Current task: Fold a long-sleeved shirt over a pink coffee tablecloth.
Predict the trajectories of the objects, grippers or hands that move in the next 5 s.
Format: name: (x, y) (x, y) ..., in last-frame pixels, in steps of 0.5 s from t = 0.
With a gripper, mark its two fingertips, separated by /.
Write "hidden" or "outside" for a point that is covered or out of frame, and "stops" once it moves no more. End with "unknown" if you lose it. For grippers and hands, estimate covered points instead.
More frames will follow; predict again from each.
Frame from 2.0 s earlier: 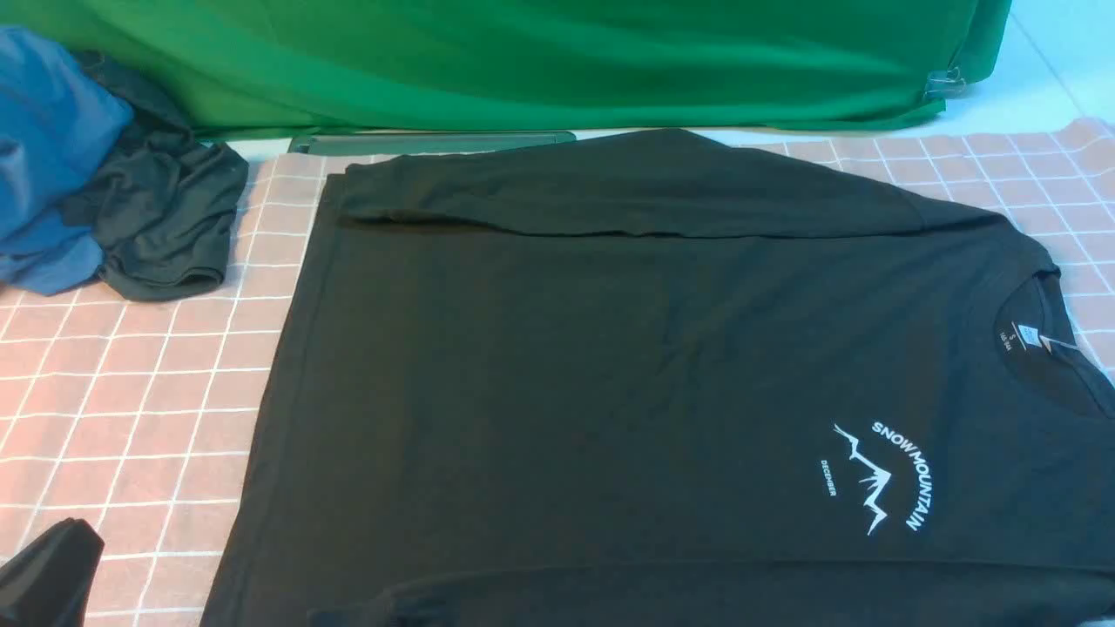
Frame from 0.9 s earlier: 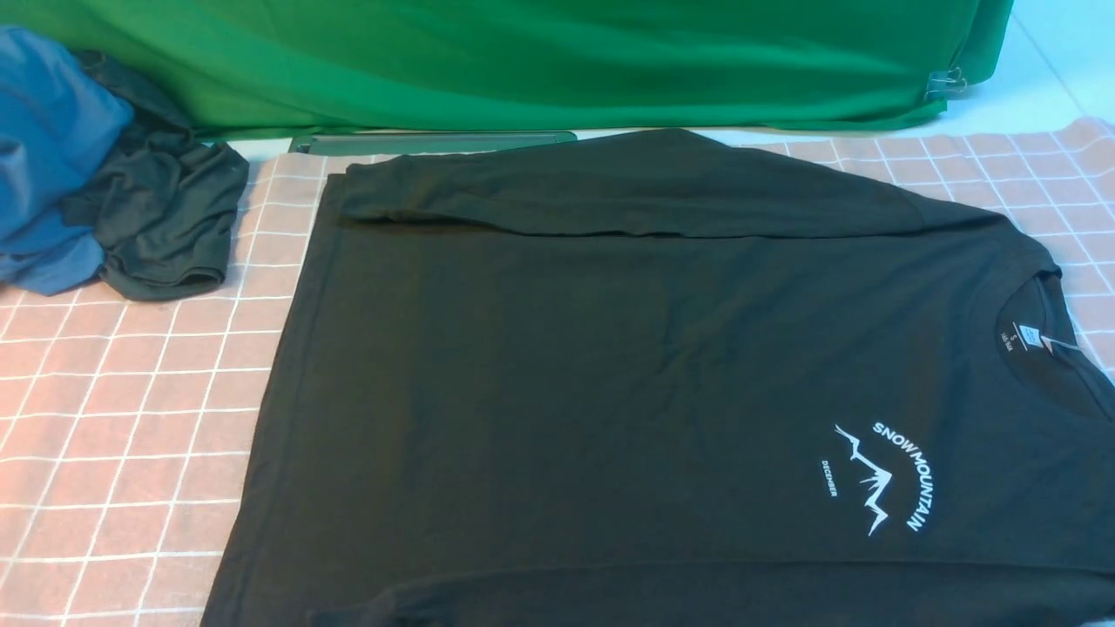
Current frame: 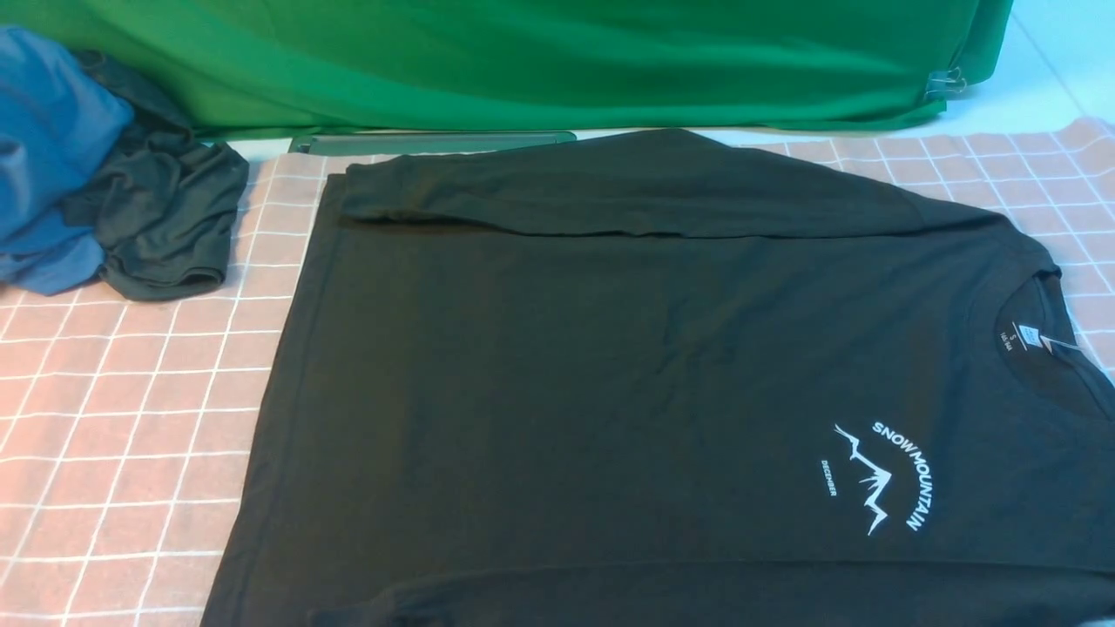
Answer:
dark long-sleeved shirt: (655, 408) (655, 408) (655, 408) (655, 408) (655, 408) (655, 406) (649, 400) (638, 393) stops
robot's left gripper: outside (217, 533)/(218, 532) (299, 625)/(306, 625) outside outside (328, 408)/(335, 409) (335, 272)/(342, 273) (313, 246)/(319, 246) (334, 190)/(352, 192) (458, 303)/(467, 302) (737, 558)/(761, 566)
robot's right gripper: outside outside outside outside (1113, 418)/outside (1113, 400)/outside (1113, 394)/outside (1113, 394)/outside (1113, 394)/outside outside (1106, 405)/outside

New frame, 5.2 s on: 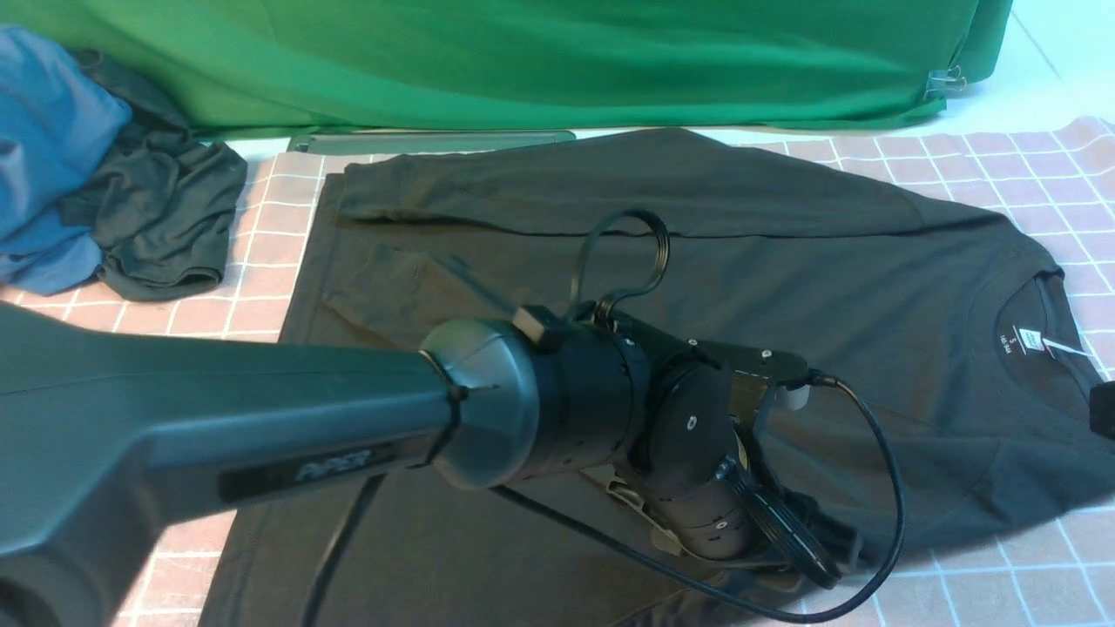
robot's left gripper: (744, 554)/(798, 573) (765, 536)/(808, 550) (784, 572)/(788, 574) (809, 625)/(814, 625) outside (477, 234)/(479, 234) (305, 185)/(330, 174) (323, 200)/(365, 183) (353, 206)/(357, 205) (328, 154)/(331, 153) (294, 174)/(298, 173)

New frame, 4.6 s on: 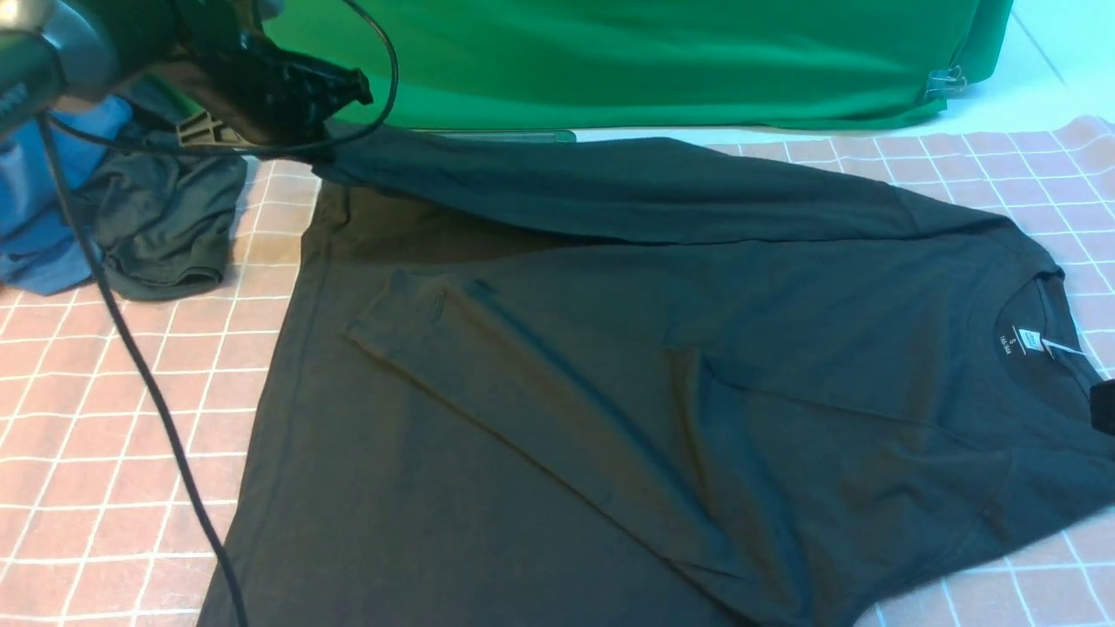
robot's left gripper: (322, 151)/(325, 151) (288, 188)/(292, 187) (262, 294)/(267, 293) (258, 315)/(262, 313) (243, 343)/(283, 331) (232, 488)/(247, 485) outside outside (209, 624)/(217, 623) outside (168, 621)/(176, 619)
robot's right gripper: (1106, 402)/outside (1109, 393)/outside (1113, 363)/outside (1103, 368)/outside (1086, 377)/(1113, 376) (1086, 379)/(1113, 377) (1086, 377)/(1113, 376) (1085, 380)/(1113, 378) (1110, 462)/outside (980, 525)/(1060, 521) (937, 547)/(1010, 546)

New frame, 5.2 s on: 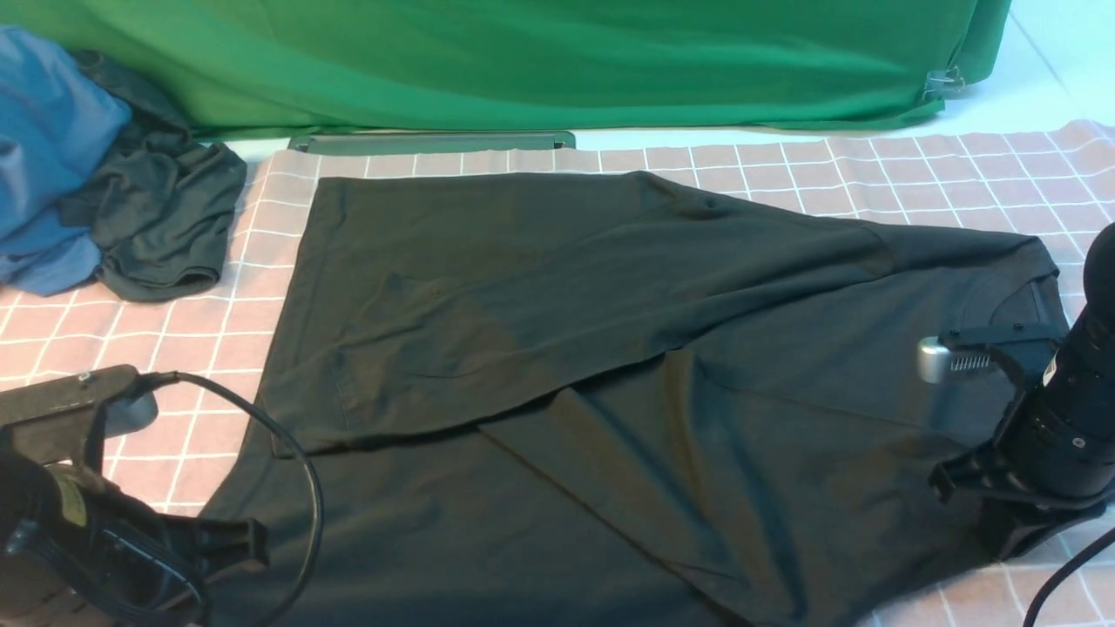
dark long-sleeved shirt: (627, 402) (639, 394) (639, 394) (638, 388) (652, 357) (636, 305) (642, 293) stops
robot's left gripper: (177, 608)/(186, 607) (188, 519)/(196, 517) (187, 512)/(195, 510) (190, 504)/(197, 501) (203, 411)/(211, 408) (257, 203)/(263, 200) (307, 212)/(312, 209) (313, 207)/(318, 204) (321, 183)/(326, 179) stops
robot's right gripper: (982, 549)/(1001, 546) (1011, 490)/(1016, 489) (928, 603)/(977, 549) (919, 556)/(939, 534) (956, 464)/(963, 456) (913, 265)/(922, 260) (841, 212)/(875, 197) (740, 269)/(766, 257) (705, 177)/(711, 174) (711, 207)/(733, 195) (688, 220)/(711, 209)

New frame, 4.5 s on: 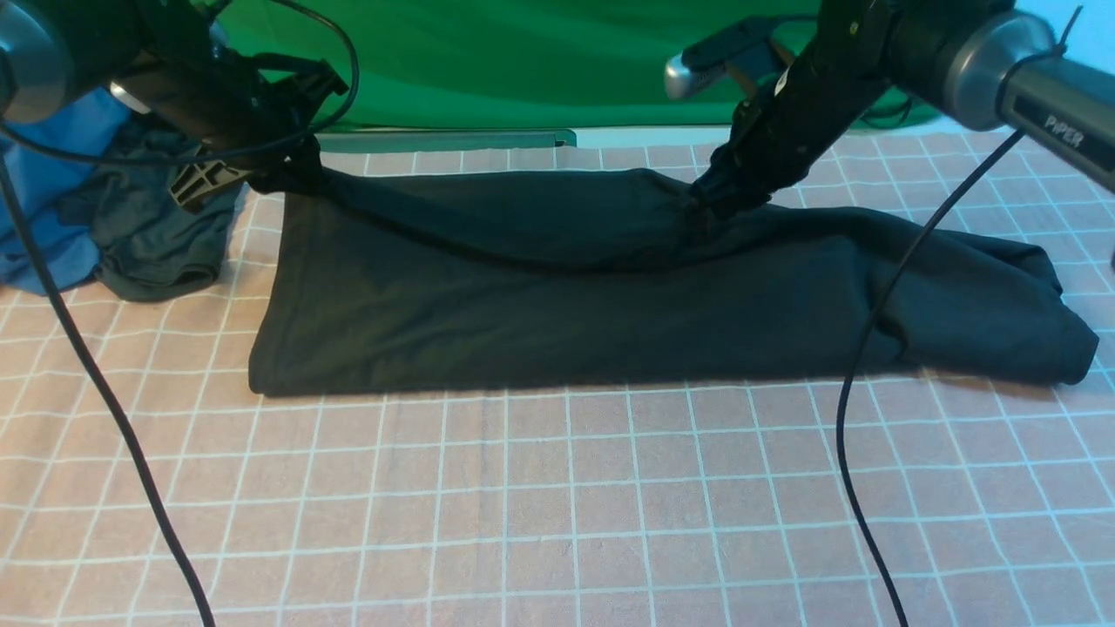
dark long-sleeved shirt: (643, 289) (641, 286) (639, 284) (638, 282) (639, 286) (634, 275) (620, 261) (619, 263) (622, 268) stops
robot's left gripper: (313, 182)/(317, 179) (313, 184)/(317, 181) (308, 177)/(313, 173) (304, 153)/(308, 150) (306, 167)/(310, 164) (299, 154)/(303, 150) (302, 151)/(306, 147) (295, 164)/(317, 148) (282, 101)/(285, 100) (323, 314)/(324, 314) (337, 338)/(339, 337)
robot's right gripper: (711, 207)/(733, 195) (688, 220)/(711, 209) (712, 193)/(716, 192) (705, 194)/(729, 185) (697, 234)/(708, 230) (729, 152)/(733, 150) (718, 124)/(723, 123) (687, 112)/(703, 107) (814, 135)/(819, 133) (1038, 292)/(1064, 290) (1015, 314)/(1070, 321)

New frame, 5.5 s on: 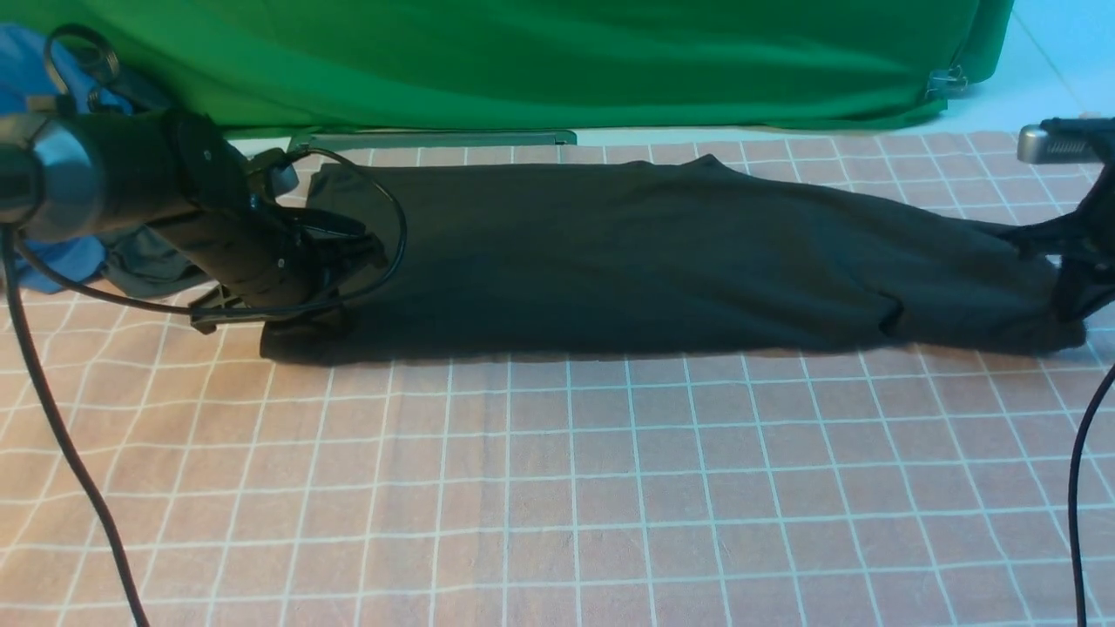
dark long-sleeved shirt: (632, 265) (638, 266) (643, 267) (652, 268) (665, 267) (676, 266) (676, 266) (676, 266) (676, 268) (668, 271) (659, 270)
robot's left gripper: (341, 332)/(343, 332) (342, 330)/(343, 330) (337, 318)/(339, 318) (331, 285)/(333, 284) (334, 288)/(336, 288) (334, 297)/(336, 296) (326, 261)/(327, 260) (286, 291)/(321, 282) (291, 354)/(354, 338) (280, 322)/(296, 319) (272, 305)/(288, 302)
robot's right gripper: (1069, 310)/(1076, 310) (1105, 311)/outside (1023, 189)/(1067, 183) (942, 252)/(977, 242) (997, 210)/(1002, 208) (980, 205)/(1013, 194) (1045, 80)/(1050, 79) (1010, 86)/(1015, 85) (1009, 80)/(1014, 79) (1111, 124)/outside (1044, 307)/(1113, 315)

